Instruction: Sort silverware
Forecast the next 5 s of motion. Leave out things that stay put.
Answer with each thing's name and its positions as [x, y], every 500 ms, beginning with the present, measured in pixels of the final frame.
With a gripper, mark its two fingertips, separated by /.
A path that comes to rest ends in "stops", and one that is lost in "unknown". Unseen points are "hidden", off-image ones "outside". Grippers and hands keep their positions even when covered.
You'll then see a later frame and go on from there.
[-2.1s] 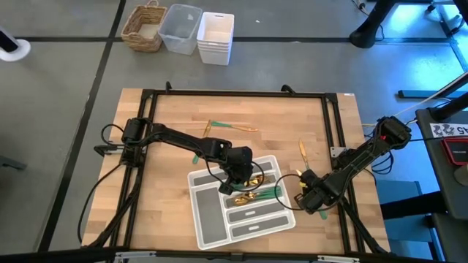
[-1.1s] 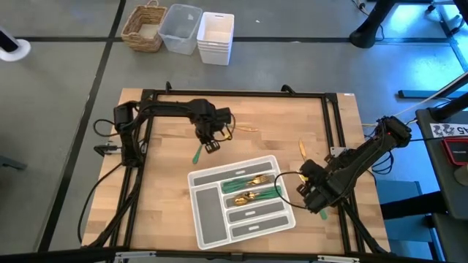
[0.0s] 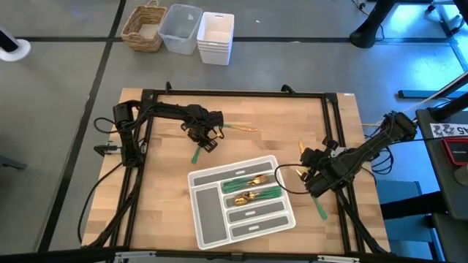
green-handled gold knife: [234, 126] [235, 127] [257, 129] stops
robot's right gripper: [309, 154]/[309, 154] [308, 152]/[308, 152] [308, 153]/[308, 153] [307, 154]/[307, 154] [307, 154]/[307, 154] [309, 155]/[309, 155] [314, 147]/[314, 147] [312, 143]/[312, 143] [304, 154]/[304, 154] [297, 163]/[297, 163] [290, 158]/[290, 158]

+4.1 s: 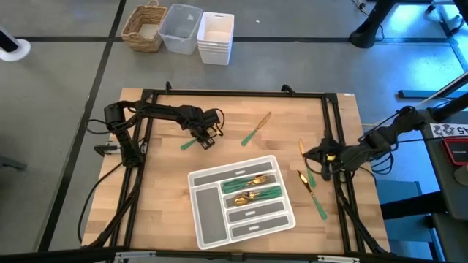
robot's right gripper: [303, 156]/[303, 156] [295, 166]/[295, 166] [289, 155]/[289, 155] [285, 152]/[285, 152] stops

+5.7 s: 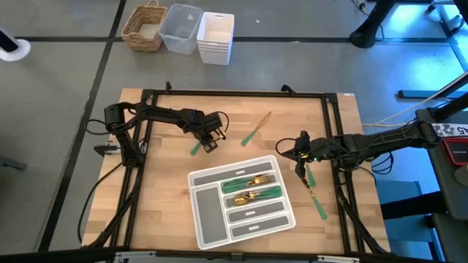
green-handled gold knife: [205, 137] [205, 135] [205, 135] [205, 135] [204, 138] [203, 139] [207, 140] [215, 141] [220, 141] stops
robot's left gripper: [206, 135]/[208, 139] [206, 134]/[209, 137] [202, 132]/[205, 135] [202, 136]/[205, 139] [199, 141]/[199, 142] [202, 142]/[202, 142] [205, 143]/[205, 143] [214, 143]/[214, 143] [219, 143]/[219, 143] stops
robot's right gripper: [282, 155]/[282, 155] [284, 156]/[284, 156] [289, 156]/[289, 156] [290, 159]/[290, 159] [290, 159]/[290, 159] [287, 147]/[287, 147] [275, 133]/[276, 130] [251, 132]/[251, 128] [244, 131]/[243, 127] [246, 132]/[246, 128] [240, 136]/[240, 132]

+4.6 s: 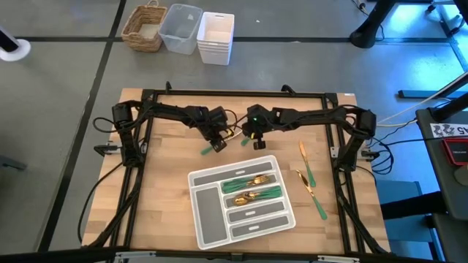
green-handled gold knife: [222, 142] [223, 142] [224, 142] [225, 142] [226, 142] [233, 144] [243, 159] [251, 181] [256, 200] [256, 203] [254, 205]
robot's left gripper: [220, 143]/[221, 144] [222, 143]/[223, 144] [224, 144]/[224, 145] [224, 144]/[225, 145] [225, 144]/[225, 145] [231, 139]/[232, 140] [240, 166]/[240, 167] [251, 191]/[252, 193] [252, 204]/[253, 205] [249, 205]/[249, 206] [249, 203]/[249, 207]
robot's right gripper: [245, 134]/[245, 129] [240, 136]/[240, 132] [240, 136]/[239, 132] [241, 139]/[240, 134] [249, 136]/[248, 132] [266, 135]/[265, 130] [285, 136]/[285, 131] [292, 135]/[292, 130] stops

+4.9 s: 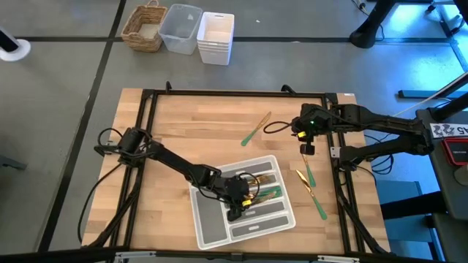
robot's left gripper: [249, 205]/[249, 207] [250, 199]/[250, 205] [253, 183]/[253, 189] [256, 154]/[257, 159] [253, 132]/[255, 137] [253, 132]/[255, 137] [252, 133]/[254, 138] [252, 133]/[254, 138] [248, 135]/[250, 140] stops
robot's right gripper: [292, 135]/[292, 130] [297, 134]/[299, 130] [307, 147]/[311, 145] [303, 148]/[306, 146] [275, 123]/[276, 118] [269, 122]/[269, 117] [261, 121]/[261, 116] [264, 125]/[264, 121] [262, 124]/[262, 120] [259, 121]/[260, 117] [261, 129]/[261, 125]

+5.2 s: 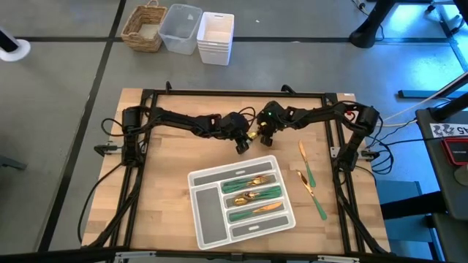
green-handled gold knife: [256, 131] [256, 134] [256, 136] [256, 137] [256, 139] [255, 139] [255, 141] stops
robot's left gripper: [249, 132]/[251, 137] [250, 138]/[252, 143] [249, 138]/[252, 143] [246, 139]/[249, 144] [246, 138]/[247, 141] [246, 142]/[246, 142] [250, 142]/[250, 143] [250, 142]/[251, 142] [251, 145]/[251, 146] [251, 140]/[252, 140] [253, 145]/[254, 146]
robot's right gripper: [258, 134]/[259, 131] [257, 134]/[258, 130] [257, 133]/[258, 130] [256, 135]/[258, 132] [258, 142]/[259, 139] [258, 141]/[259, 138] [258, 136]/[259, 133] [261, 142]/[261, 139] [260, 144]/[260, 140] [262, 142]/[262, 138] [268, 140]/[268, 135]

